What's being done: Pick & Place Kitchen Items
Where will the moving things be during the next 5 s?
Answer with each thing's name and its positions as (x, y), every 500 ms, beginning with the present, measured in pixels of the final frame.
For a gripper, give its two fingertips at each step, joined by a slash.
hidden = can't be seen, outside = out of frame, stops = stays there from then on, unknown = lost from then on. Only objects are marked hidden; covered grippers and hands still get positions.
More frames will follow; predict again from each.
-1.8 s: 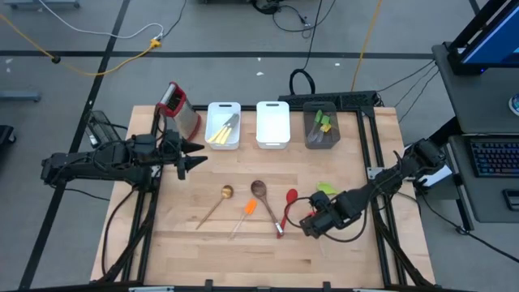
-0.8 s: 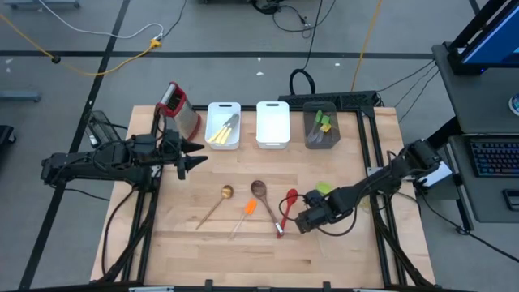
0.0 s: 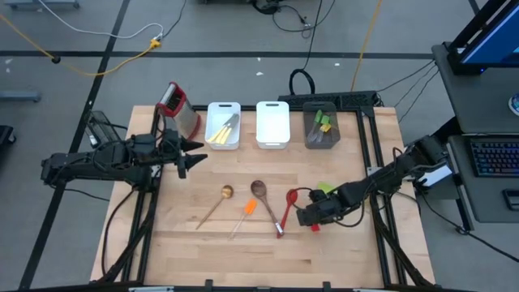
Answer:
robot's right gripper: (305, 219)/(315, 217) (304, 211)/(312, 209) (297, 212)/(304, 210) (310, 213)/(317, 209) (313, 228)/(322, 224) (313, 228)/(322, 224) (310, 227)/(318, 224) (310, 220)/(318, 217) (315, 219)/(321, 217) (320, 218)/(320, 218) (317, 213)/(317, 213)

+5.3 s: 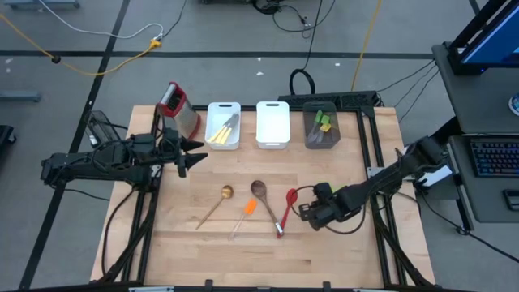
red silicone brush with clear handle: hidden (309, 200) (292, 164) (311, 125) (318, 122) (317, 125) (317, 126) (316, 128) stops
robot's right gripper: (314, 208)/(314, 208) (296, 194)/(296, 194) (291, 147)/(291, 147) (316, 105)/(316, 105) (323, 105)/(323, 105) (322, 110)/(322, 110) (322, 109)/(323, 110) (319, 105)/(324, 109) (312, 110)/(312, 110) (290, 127)/(290, 127) (282, 152)/(282, 152)

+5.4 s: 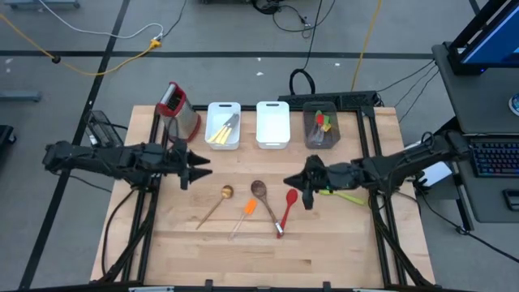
robot's left gripper: (211, 161)/(212, 171) (220, 186)/(221, 197) (221, 198)/(225, 209) (226, 197)/(230, 210) (235, 200)/(241, 213) (243, 202)/(250, 214) (249, 201)/(256, 213) stops
robot's right gripper: (285, 179)/(285, 179) (302, 172)/(302, 172) (322, 164)/(322, 164) (334, 169)/(334, 169) (342, 158)/(342, 158) (336, 163)/(336, 162) (335, 164)/(335, 164) (335, 157)/(335, 157) stops

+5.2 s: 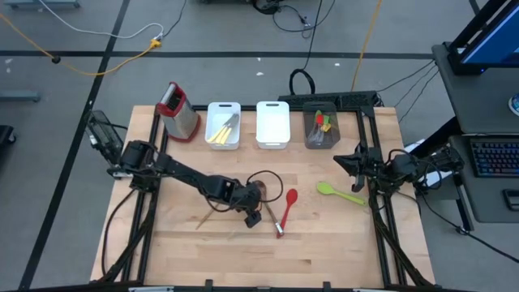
orange silicone brush with clear handle: (242, 218) (242, 218) (242, 218) (241, 216) (237, 216) (242, 221) (263, 207) (289, 179) (305, 165) (307, 154) (307, 154)
robot's left gripper: (249, 203)/(259, 218) (247, 201)/(254, 219) (243, 199)/(249, 214) (245, 206)/(246, 208) (243, 209)/(243, 209) (249, 213)/(249, 213) (279, 198)/(279, 198) (299, 162)/(299, 162) (317, 149)/(317, 149) (316, 138)/(316, 138) (316, 136)/(316, 136)
robot's right gripper: (335, 157)/(335, 157) (335, 157)/(335, 157) (335, 157)/(335, 157) (335, 157)/(335, 157) (335, 157)/(335, 157) (336, 156)/(336, 156) (339, 152)/(339, 152) (335, 151)/(335, 151) (332, 150)/(332, 150) (328, 153)/(328, 151) (319, 154)/(320, 148)

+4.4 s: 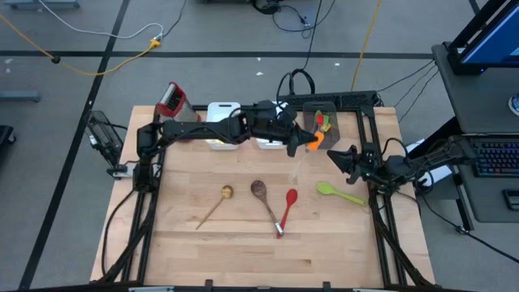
orange silicone brush with clear handle: (307, 154) (307, 154) (307, 155) (307, 155) (307, 155) (307, 155) (307, 152) (313, 138) (321, 125) stops
robot's left gripper: (317, 138)/(317, 138) (316, 137)/(316, 137) (316, 138)/(316, 138) (316, 139)/(316, 139) (316, 140)/(316, 140) (315, 141)/(315, 141) (314, 133)/(316, 138) (302, 129)/(305, 137) (288, 124)/(293, 133) (283, 112)/(286, 121) (263, 101)/(265, 110)
robot's right gripper: (328, 152)/(328, 151) (321, 154)/(321, 149) (319, 149)/(318, 144) (310, 148)/(310, 143) (306, 144)/(307, 142) (307, 143)/(307, 142) (307, 142)/(307, 141) (314, 125)/(314, 125) (323, 115)/(322, 115) (326, 112)/(326, 113) (325, 109)/(325, 109)

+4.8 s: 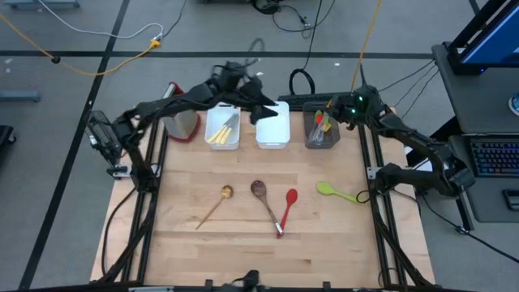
orange silicone brush with clear handle: (323, 119) (319, 124) (316, 127) stops
robot's left gripper: (275, 104)/(278, 113) (253, 103)/(256, 111) (252, 101)/(255, 110) (250, 103)/(253, 113) (249, 109)/(251, 119) (250, 116)/(251, 128) (260, 138)/(261, 151) (234, 144)/(235, 157) (211, 150)/(210, 163) stops
robot's right gripper: (325, 109)/(325, 110) (320, 113)/(321, 114) (319, 115)/(321, 117) (320, 110)/(323, 113) (321, 125)/(321, 125) (327, 157)/(327, 157) (330, 169)/(330, 169) (331, 172)/(331, 172) (332, 172)/(332, 172) (338, 179)/(339, 177) (337, 182)/(339, 173)

